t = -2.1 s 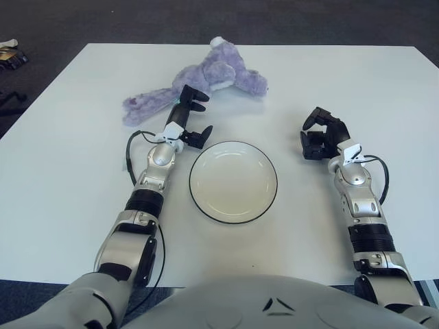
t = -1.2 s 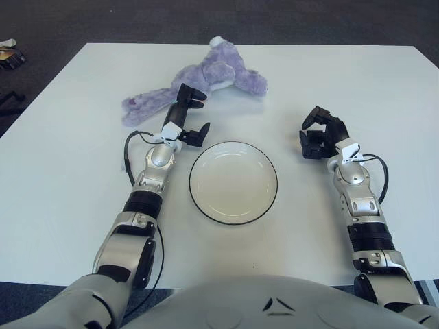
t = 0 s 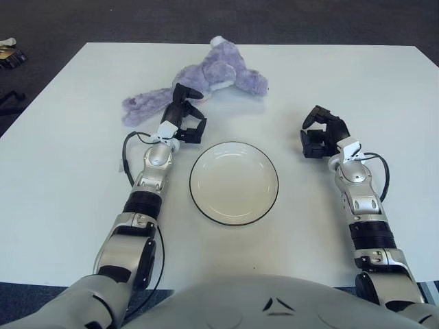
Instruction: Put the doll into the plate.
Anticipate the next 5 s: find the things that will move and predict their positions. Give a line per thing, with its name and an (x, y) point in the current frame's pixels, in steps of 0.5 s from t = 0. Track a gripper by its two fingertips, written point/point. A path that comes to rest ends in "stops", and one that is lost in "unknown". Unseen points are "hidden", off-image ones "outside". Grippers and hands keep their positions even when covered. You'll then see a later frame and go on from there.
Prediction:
left gripper: (206, 119)/(203, 97) (201, 113)/(194, 88) (198, 108)/(186, 76) (198, 101)/(182, 60) (200, 96)/(184, 55) (202, 86)/(185, 37) (208, 76)/(196, 23) (212, 68)/(206, 14) (211, 66)/(210, 13) (205, 69)/(206, 20) (204, 74)/(204, 28)
right gripper: (301, 130)/(303, 127) (302, 129)/(303, 127) (304, 128)/(306, 126) (313, 125)/(315, 123) (322, 117)/(324, 113) (323, 115)/(325, 112) (323, 115)/(325, 112) (323, 114)/(325, 110) stops

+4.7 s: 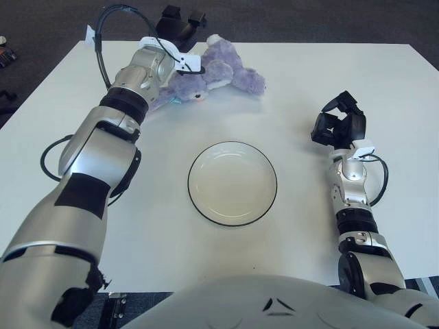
left gripper: (204, 70)/(205, 23) (204, 76)/(203, 32) (205, 78)/(202, 38) (207, 80)/(203, 45) (207, 82)/(204, 52) (206, 86)/(203, 57) (205, 90)/(201, 61) (204, 94)/(199, 63) (202, 97)/(197, 64) (200, 101)/(194, 64) (199, 103)/(193, 64)

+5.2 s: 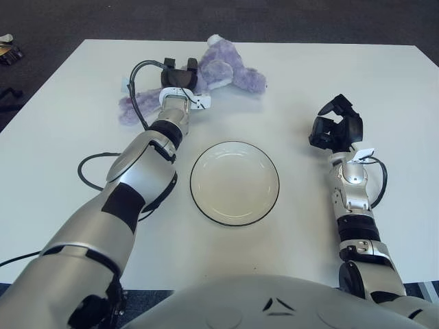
purple plush rabbit doll: (201, 78) (202, 79) (202, 79) (203, 80) (203, 80) (204, 80) (205, 80) (206, 80) (208, 81) (211, 81) (216, 82)
left gripper: (199, 104)/(193, 64) (202, 107)/(193, 69) (204, 106)/(191, 69) (204, 106)/(193, 69) (206, 103)/(192, 69) (207, 103)/(193, 70) (207, 103)/(194, 70) (208, 104)/(195, 71) (209, 104)/(197, 70) (210, 104)/(199, 70) (212, 102)/(203, 68)

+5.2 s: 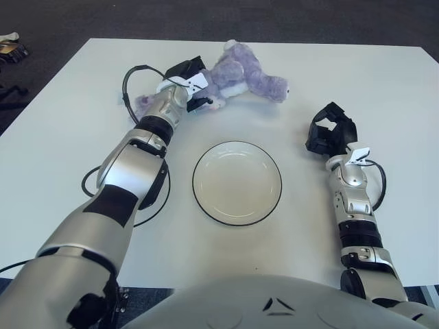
purple plush rabbit doll: (219, 82) (227, 75) (229, 74) (232, 72) (234, 71) (233, 71) (230, 71) (230, 75) (230, 76) (224, 79) (220, 79)
left gripper: (213, 101)/(204, 66) (215, 95)/(210, 60) (216, 94)/(212, 57) (217, 92)/(215, 55) (218, 91)/(217, 52) (215, 90)/(216, 50) (208, 91)/(210, 50) (205, 95)/(209, 51) (202, 96)/(209, 51) (194, 96)/(204, 51) (187, 95)/(198, 46)
right gripper: (311, 123)/(313, 121) (311, 123)/(312, 121) (310, 124)/(312, 122) (309, 124)/(312, 122) (309, 124)/(311, 122) (309, 123)/(311, 121) (310, 122)/(312, 120) (312, 121)/(314, 119) (314, 117)/(316, 115) (315, 114)/(317, 112) (316, 113)/(318, 111)

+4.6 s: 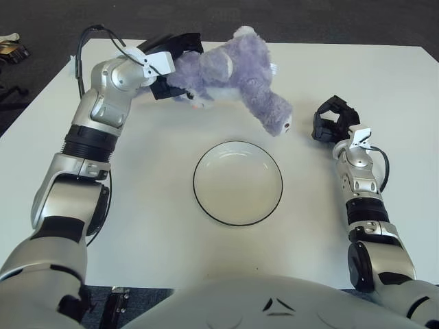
purple plush rabbit doll: (223, 80) (219, 79) (219, 82) (219, 84) (221, 98) (223, 113) (229, 127) (229, 136) (228, 143) (226, 149) (234, 138)
left gripper: (192, 95)/(202, 51) (186, 95)/(197, 45) (181, 99)/(194, 45) (177, 102)/(192, 44) (176, 112)/(194, 54) (176, 121)/(197, 65) (180, 129)/(204, 75) (179, 134)/(208, 86) (179, 137)/(210, 95) (179, 141)/(212, 105) (183, 138)/(212, 97)

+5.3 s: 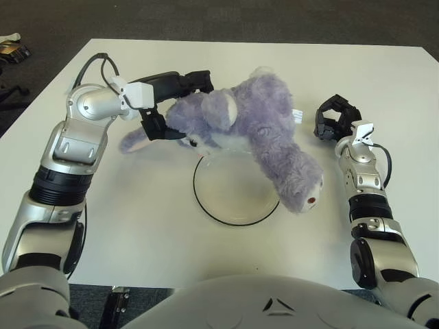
purple plush rabbit doll: (239, 132) (253, 157) (254, 158) (254, 158) (254, 158) (253, 158) (252, 158) (254, 158) stops
left gripper: (186, 136)/(211, 93) (188, 131)/(218, 97) (189, 130)/(222, 93) (189, 130)/(222, 93) (190, 130)/(222, 91) (194, 128)/(222, 85) (198, 127)/(219, 79) (205, 132)/(225, 80) (206, 141)/(229, 88) (206, 149)/(234, 97) (205, 155)/(237, 104)
right gripper: (318, 111)/(320, 109) (318, 111)/(320, 109) (318, 111)/(320, 109) (318, 111)/(320, 109) (318, 111)/(320, 110) (315, 115)/(317, 114) (310, 117)/(313, 115) (311, 116)/(315, 114) (315, 115)/(318, 114) stops

